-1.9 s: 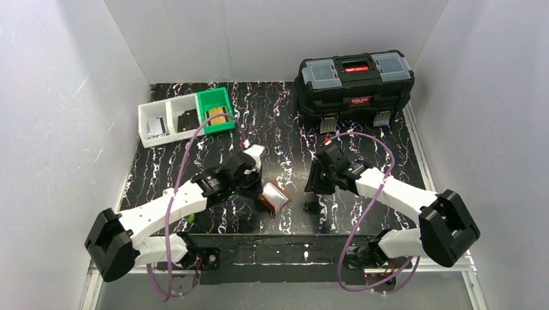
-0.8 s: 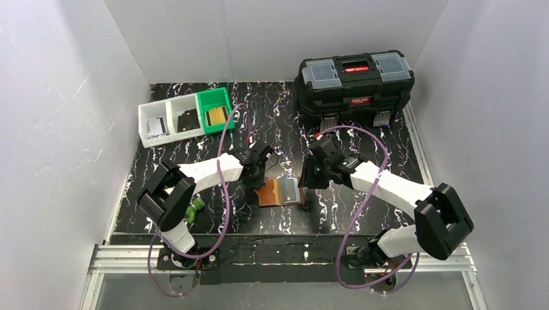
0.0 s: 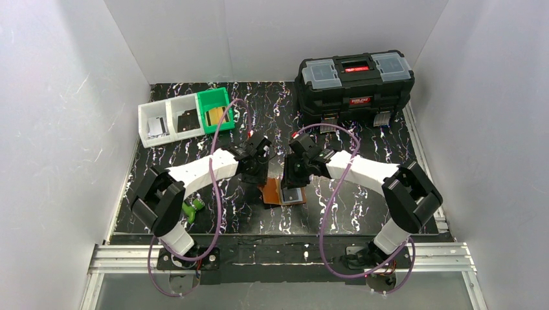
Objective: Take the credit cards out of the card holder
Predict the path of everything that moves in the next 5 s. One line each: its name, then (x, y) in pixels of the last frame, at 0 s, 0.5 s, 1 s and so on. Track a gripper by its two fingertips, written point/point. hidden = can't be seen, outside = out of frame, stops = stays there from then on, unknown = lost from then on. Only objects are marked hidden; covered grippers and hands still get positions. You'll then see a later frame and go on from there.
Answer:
robot's left gripper: (255, 182)/(263, 183) (245, 175)/(256, 176) (267, 179)/(269, 178) (269, 182)/(270, 182) (267, 185)/(268, 185) (275, 185)/(278, 185) (277, 192)/(281, 190) (279, 192)/(283, 190) (278, 190)/(280, 189) stops
robot's right gripper: (281, 186)/(287, 187) (271, 187)/(277, 187) (271, 190)/(275, 191) (271, 189)/(276, 190) (279, 182)/(288, 183) (292, 187)/(299, 188) (295, 191)/(298, 191) (294, 195)/(296, 195) (289, 195)/(294, 196) stops

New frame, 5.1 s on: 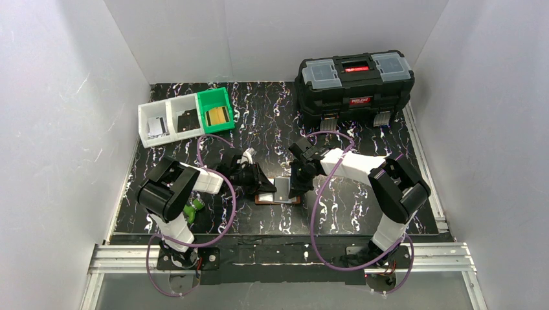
black credit card: (283, 189) (282, 189) (280, 189) (272, 189) (268, 188) (267, 188) (262, 184) (262, 173) (250, 146) (221, 121) hidden
robot's left gripper: (275, 190)/(276, 189) (275, 189)/(275, 189) (271, 190)/(271, 190) (270, 191)/(272, 189) (274, 189)/(275, 188) (268, 187)/(269, 186) (260, 183)/(261, 182) (261, 171)/(262, 171) (249, 145)/(250, 145) (210, 113)/(211, 113) (188, 105)/(189, 105)
robot's right gripper: (290, 196)/(290, 196) (290, 196)/(290, 196) (290, 196)/(290, 196) (290, 196)/(290, 196) (290, 196)/(290, 196) (290, 196)/(290, 196) (290, 196)/(290, 196) (286, 187)/(295, 188) (281, 175)/(301, 176) (284, 174)/(306, 174) (289, 176)/(311, 176)

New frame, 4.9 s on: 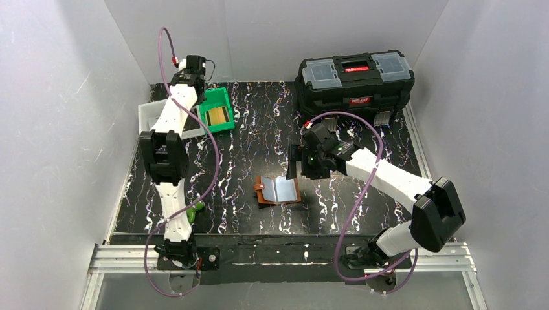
robot's left gripper: (190, 105)/(191, 105) (181, 109)/(190, 108) (176, 103)/(198, 100) (228, 135)/(250, 133) (260, 175)/(273, 173) (263, 187)/(264, 187) (261, 193)/(261, 193) (261, 193)/(261, 193) stops
robot's right gripper: (288, 177)/(310, 177) (291, 179)/(313, 179) (291, 180)/(313, 180) (295, 183)/(314, 184) (295, 185)/(312, 186) (296, 189)/(305, 190) (291, 188)/(293, 189) (287, 190)/(289, 190) (283, 191)/(286, 191) (274, 191)/(280, 192) (268, 190)/(279, 192)

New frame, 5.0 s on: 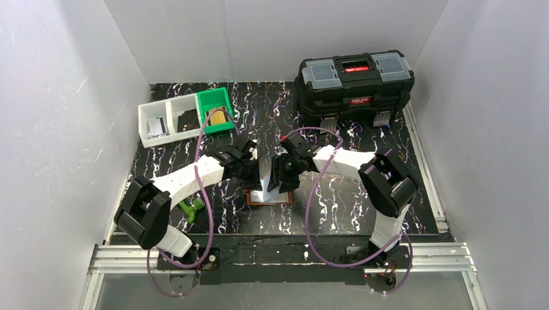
robot's left gripper: (261, 189)/(262, 189) (258, 187)/(259, 187) (260, 181)/(261, 181) (266, 178)/(266, 178) (265, 174)/(266, 174) (264, 181)/(266, 180) (264, 187)/(269, 184) (268, 187)/(271, 185) (267, 188)/(269, 187) (267, 187)/(267, 187) (263, 188)/(263, 188)
robot's right gripper: (268, 190)/(279, 192) (265, 188)/(281, 191) (264, 188)/(282, 190) (263, 186)/(282, 189) (267, 188)/(281, 190) (278, 191)/(280, 191) stops

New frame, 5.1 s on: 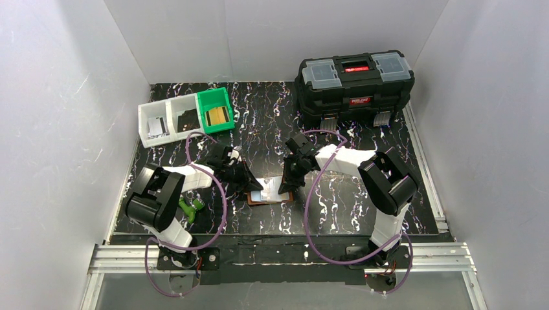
silver-white credit card: (271, 189) (270, 189) (269, 189) (264, 189) (255, 186) (249, 169) (230, 142) (216, 122) hidden hidden hidden
robot's left gripper: (262, 188)/(262, 188) (262, 188)/(265, 186) (266, 188)/(268, 186) (261, 186)/(261, 186) (252, 183)/(252, 183) (249, 167)/(250, 167) (241, 151)/(242, 151) (201, 111)/(202, 111) (167, 106)/(168, 106) (159, 107)/(160, 107) (142, 116)/(148, 116)
robot's right gripper: (281, 192)/(281, 192) (280, 192)/(280, 192) (280, 192)/(280, 192) (280, 192)/(280, 192) (280, 192)/(280, 192) (277, 187)/(289, 189) (274, 181)/(293, 183) (278, 178)/(299, 179) (282, 181)/(304, 182) (286, 185)/(308, 186) (286, 185)/(308, 186)

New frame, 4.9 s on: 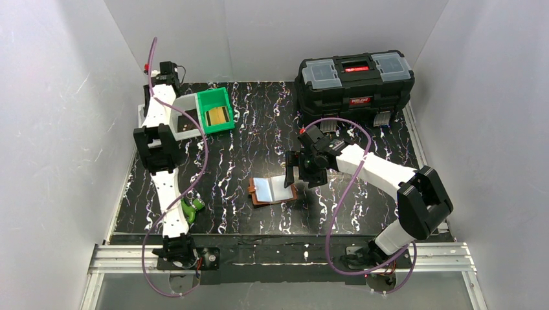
robot's left gripper: (145, 115)/(146, 115) (145, 117)/(162, 116) (186, 117)/(207, 112) (248, 157)/(264, 155) (273, 182)/(286, 185) (275, 188)/(286, 192) (280, 190)/(282, 191) (278, 190)/(279, 190) (274, 193)/(275, 193) stops
robot's right gripper: (286, 185)/(308, 186) (286, 185)/(308, 186) (289, 184)/(311, 185) (306, 180)/(328, 185) (312, 181)/(333, 188) (312, 180)/(333, 188) (312, 181)/(332, 189) (299, 187)/(316, 191) (289, 187)/(295, 188) (284, 189)/(289, 190) (281, 192)/(285, 193)

